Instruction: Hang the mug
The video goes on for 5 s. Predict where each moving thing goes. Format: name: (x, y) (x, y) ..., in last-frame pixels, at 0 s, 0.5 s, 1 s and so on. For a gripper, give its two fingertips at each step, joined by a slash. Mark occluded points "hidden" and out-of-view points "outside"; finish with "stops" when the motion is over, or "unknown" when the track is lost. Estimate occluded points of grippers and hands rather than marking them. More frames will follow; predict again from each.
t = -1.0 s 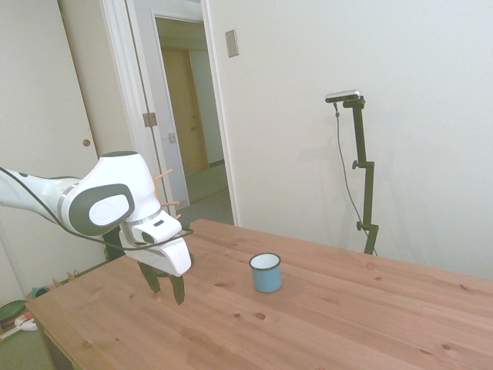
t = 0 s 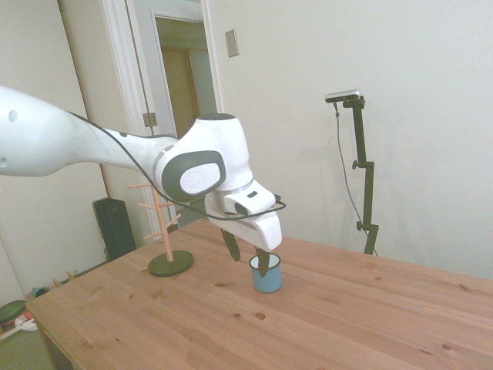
blue enamel mug: (267, 273) (267, 273) (267, 273) (267, 273) (267, 273) (267, 273) (267, 273) (267, 273) (267, 273) (265, 274) (237, 251)
gripper: (259, 274)/(235, 261) (289, 268)/(266, 255) (296, 267)/(272, 255) (295, 274)/(272, 262) (290, 273)/(268, 262) (288, 279)/(266, 268) (288, 283)/(266, 272) (283, 282)/(270, 275) (279, 279)/(274, 277) (276, 278)/(276, 278) (248, 254)/(248, 254)

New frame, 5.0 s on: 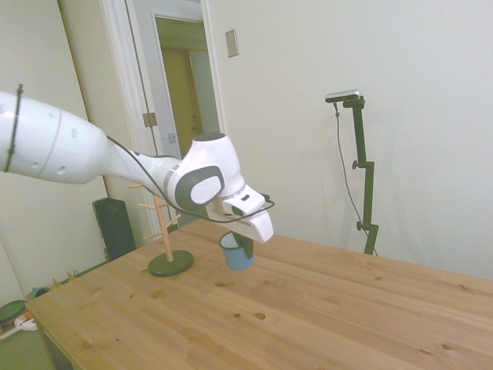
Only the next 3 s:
blue enamel mug: (237, 251) (198, 234) (189, 227) (181, 220) (172, 214) (170, 214) (168, 217)
gripper: (248, 254)/(248, 254) (209, 237)/(209, 237) (194, 226)/(194, 226) (189, 216)/(189, 216) (182, 215)/(182, 215) (180, 215)/(180, 215) (178, 218)/(178, 218)

